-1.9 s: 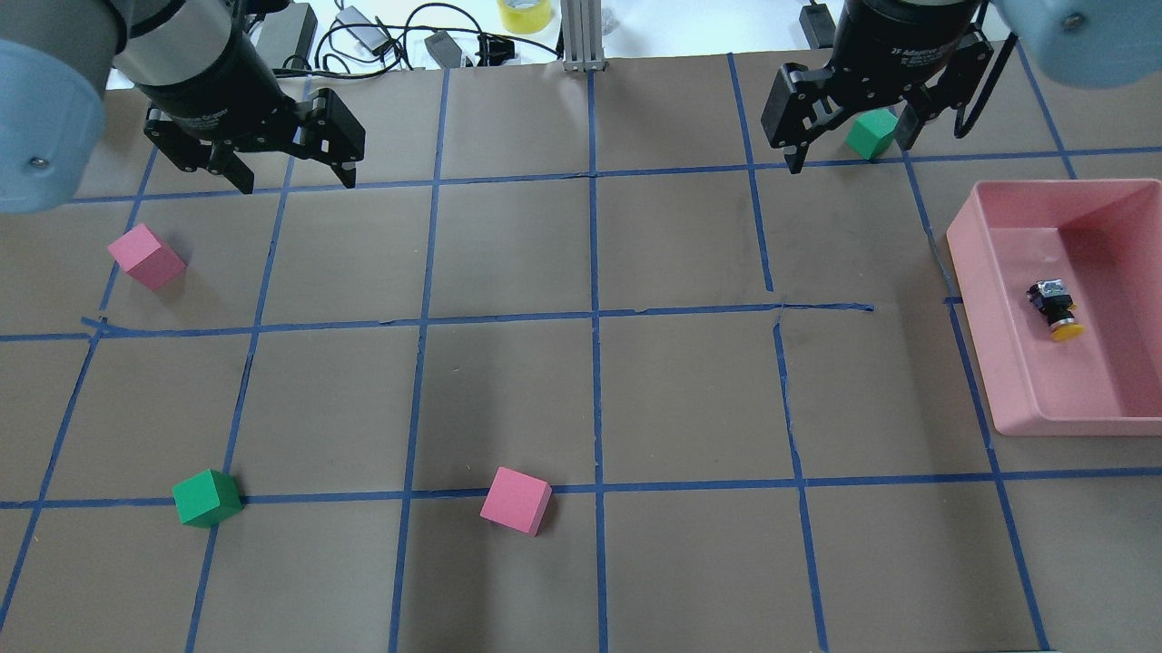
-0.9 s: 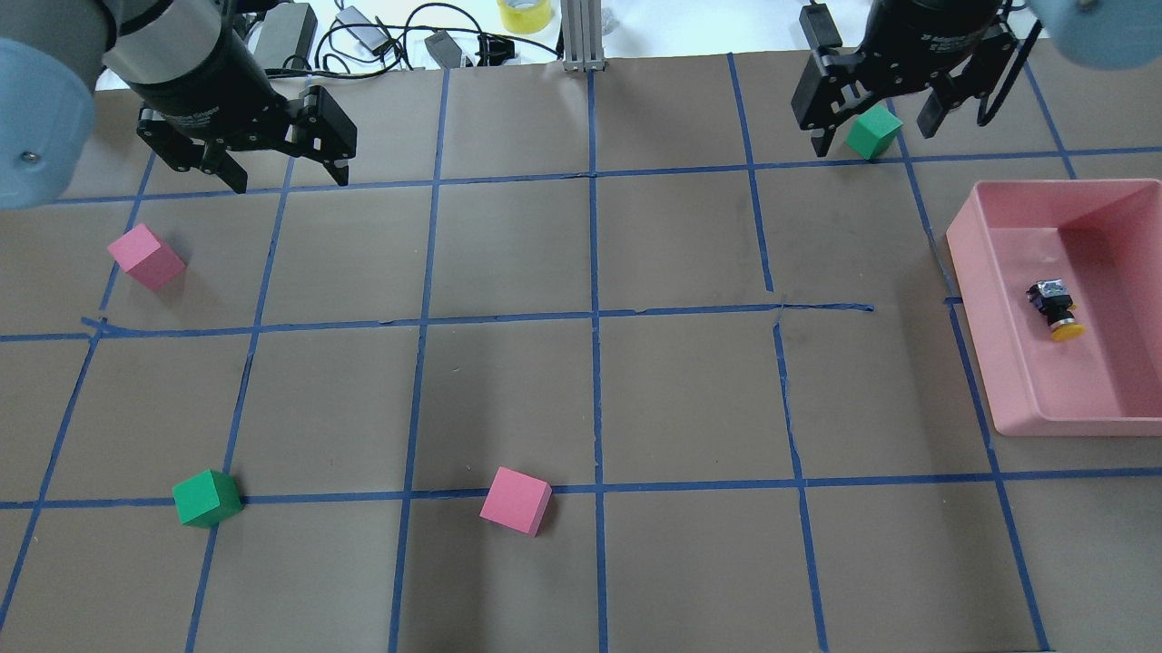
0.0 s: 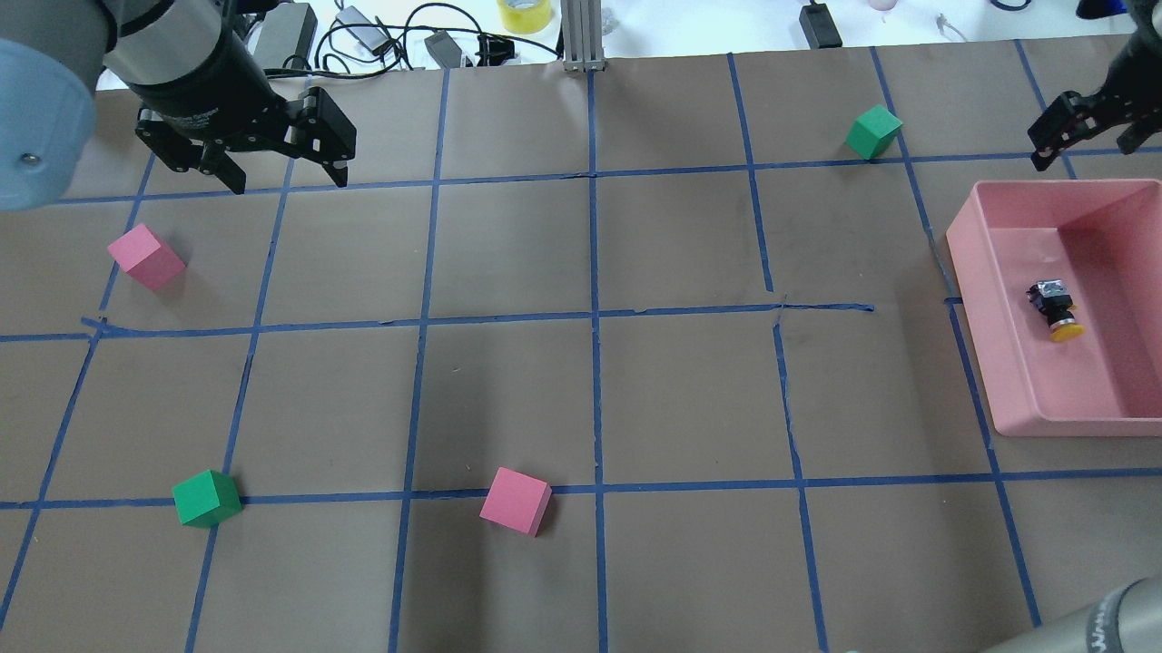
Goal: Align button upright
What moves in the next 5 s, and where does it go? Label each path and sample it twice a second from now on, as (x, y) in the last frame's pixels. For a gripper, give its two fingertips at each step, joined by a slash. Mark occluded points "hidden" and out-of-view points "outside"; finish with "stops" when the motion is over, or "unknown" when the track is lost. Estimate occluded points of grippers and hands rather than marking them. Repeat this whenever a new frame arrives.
robot's right gripper: (1039, 161)/(1119, 147) (1056, 243)/(1127, 233) (1043, 261)/(1112, 253) (1038, 270)/(1106, 263) (1032, 276)/(1100, 270) (1029, 276)/(1096, 269) (1026, 279)/(1092, 273) (1025, 282)/(1091, 275) (1025, 293)/(1091, 286) (1022, 300)/(1086, 293) (1034, 302)/(1066, 298)

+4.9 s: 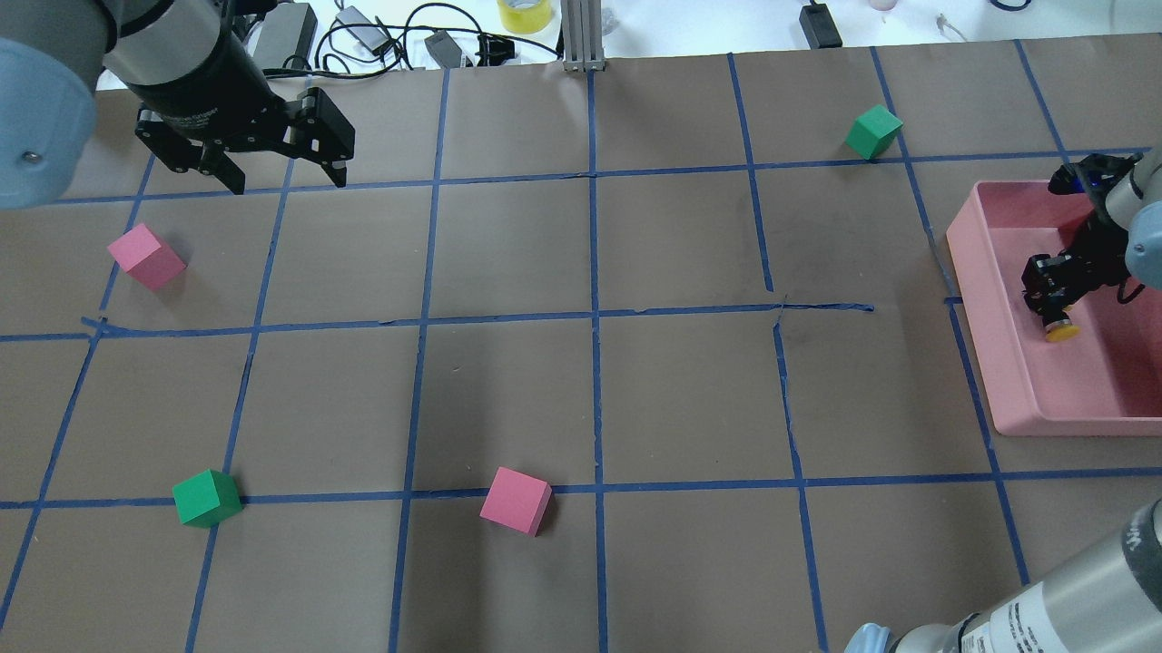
yellow-capped black push button: (1053, 308) (1057, 303) (1076, 287) (1086, 237) (999, 210) (882, 193) (727, 234) (597, 279) (581, 294) stops
robot's right gripper: (1028, 302)/(1074, 297) (1038, 298)/(1067, 295) (1051, 283)/(1080, 279) (1073, 234)/(1105, 229) (1002, 175)/(1036, 169) (828, 182)/(861, 179) (670, 221)/(700, 222) (578, 269)/(606, 270) (567, 284)/(594, 283) stops

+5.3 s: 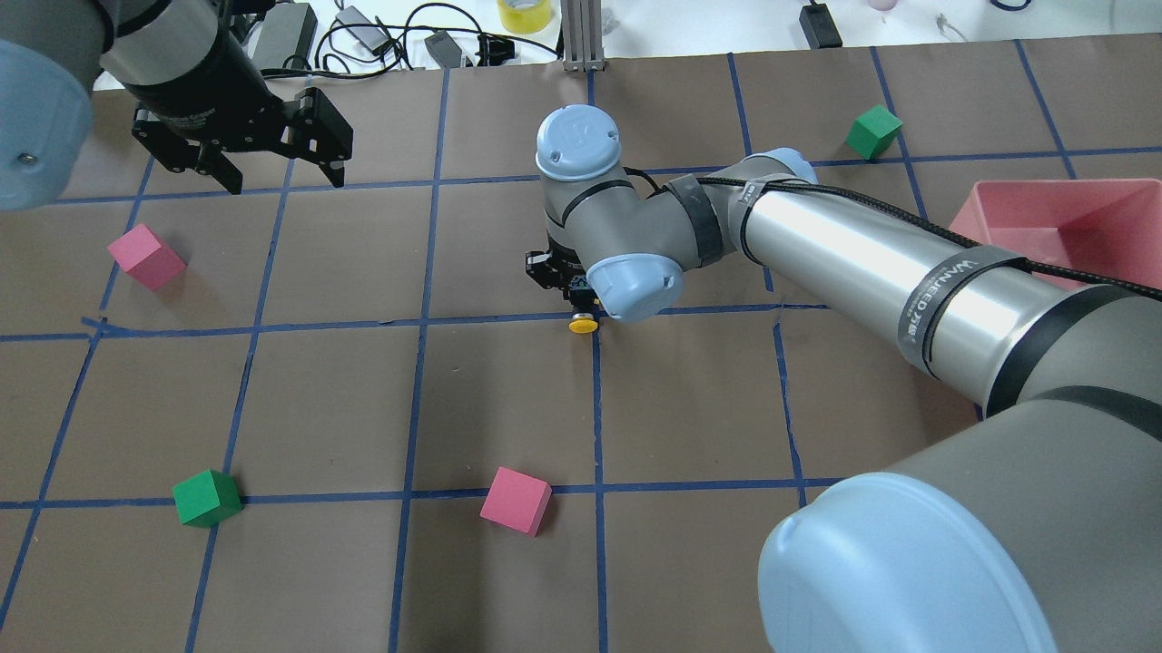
robot's right gripper: (569, 293)/(595, 293) (570, 294)/(596, 294) (570, 300)/(599, 299) (559, 288)/(607, 287) (583, 244)/(653, 240) (750, 182)/(839, 172) (814, 152)/(910, 139) (810, 157)/(905, 144) (805, 152)/(901, 139) (783, 153)/(879, 139) (781, 145)/(878, 135)

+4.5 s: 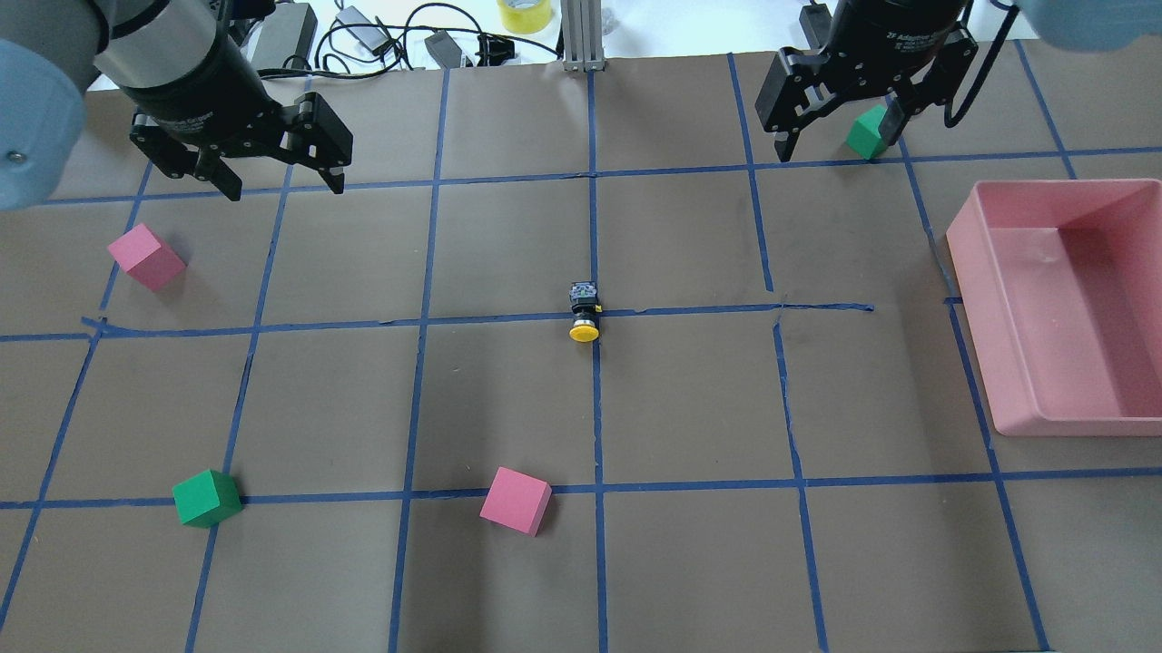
robot's left gripper: (242, 194)/(337, 187) (239, 205)/(334, 201) (243, 208)/(337, 204) (240, 205)/(335, 201) (237, 202)/(333, 199) (232, 186)/(327, 181) (261, 168)/(352, 162) (370, 191)/(451, 183) (467, 246)/(538, 239) (523, 288)/(589, 280) (548, 311)/(610, 305)

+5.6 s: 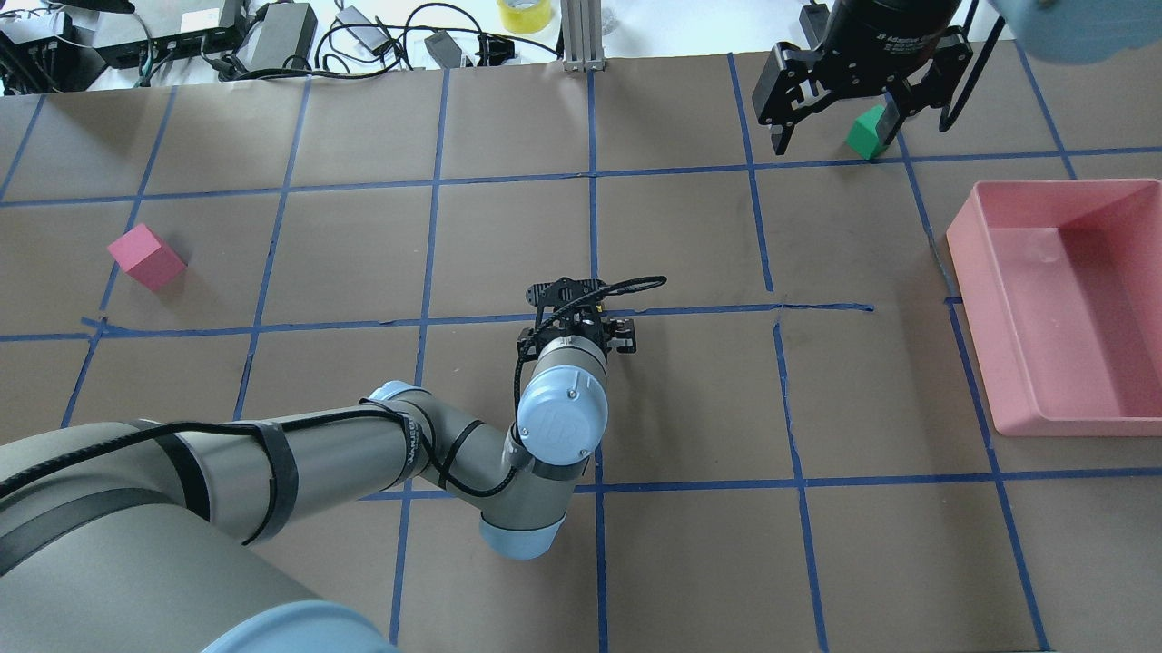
yellow-capped black push button: hidden hidden hidden hidden (561, 223) (570, 226) (569, 233) (579, 258) (579, 264) (579, 269) (579, 274)
robot's left gripper: (552, 323)/(608, 318) (559, 322)/(607, 318) (570, 318)/(598, 315) (565, 266)/(590, 264) (543, 235)/(567, 224) (567, 241)/(583, 219) (576, 250)/(584, 225) (590, 282)/(597, 258) (586, 294)/(595, 265) (564, 276)/(586, 216) (508, 219)/(547, 157)

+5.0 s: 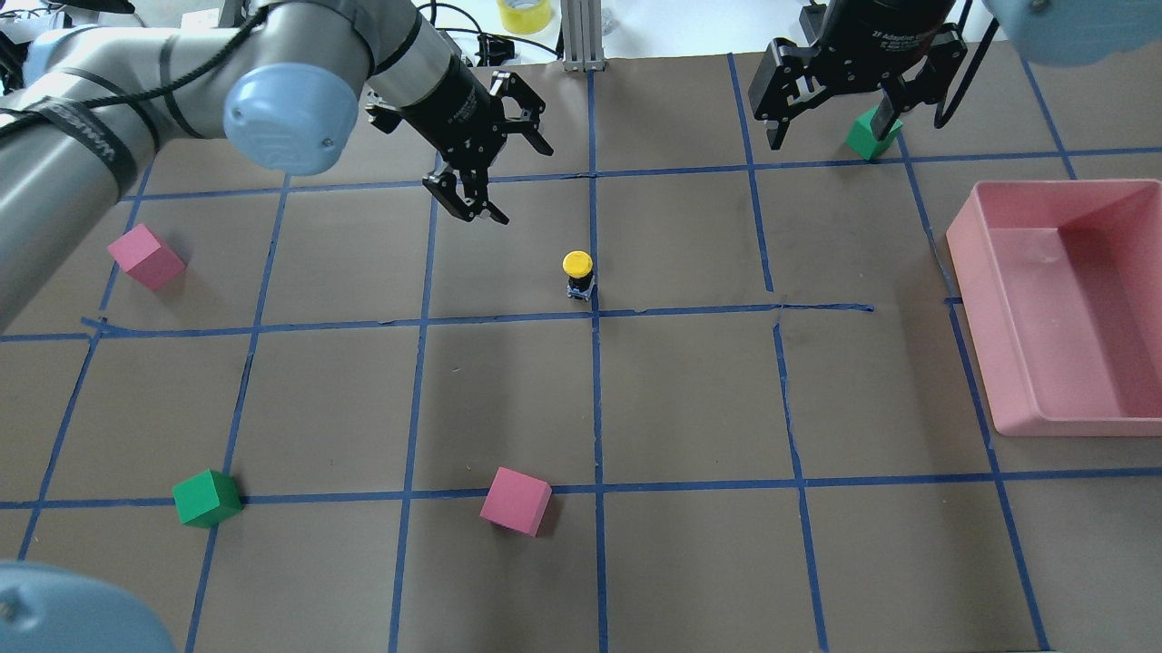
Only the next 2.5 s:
robot's left gripper: (507, 218)/(546, 156) (450, 196)/(514, 133) (339, 173)/(425, 153) (301, 162)/(390, 162) (289, 148)/(379, 150) (282, 149)/(375, 150)

